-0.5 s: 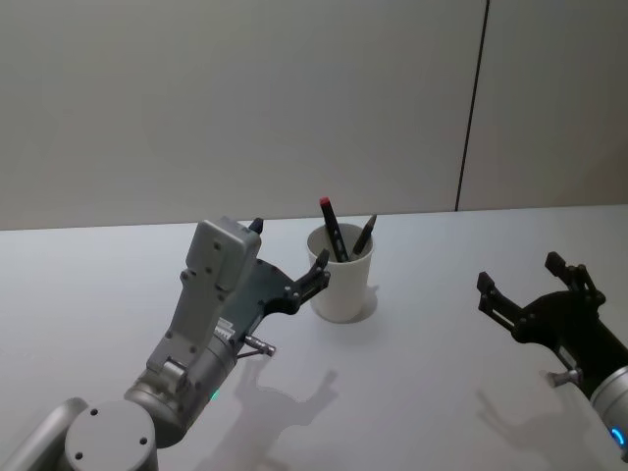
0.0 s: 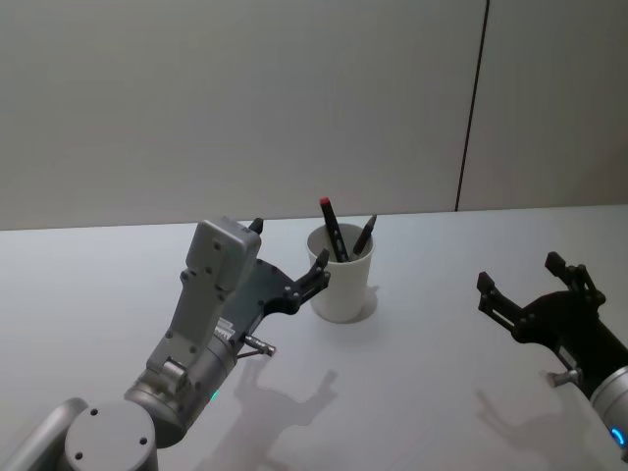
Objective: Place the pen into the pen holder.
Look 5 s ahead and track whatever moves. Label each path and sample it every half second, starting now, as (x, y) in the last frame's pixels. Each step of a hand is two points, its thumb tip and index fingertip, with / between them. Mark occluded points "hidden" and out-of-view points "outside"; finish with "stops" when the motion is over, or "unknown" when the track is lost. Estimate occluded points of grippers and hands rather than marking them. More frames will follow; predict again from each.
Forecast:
black marker with red ends: (339, 249) (332, 219) (325, 190) (318, 160) hidden hidden hidden hidden hidden hidden hidden
black ballpoint pen: (354, 255) (355, 255) (355, 256) (355, 256) (354, 256) (355, 254) (391, 257) (496, 289) (493, 308) (491, 320) (491, 320)
human hand: outside outside outside (300, 122)/(310, 114) (262, 177)/(274, 172) (260, 220)/(272, 217) (397, 221)/(404, 217) (494, 244)/(502, 239) outside outside outside

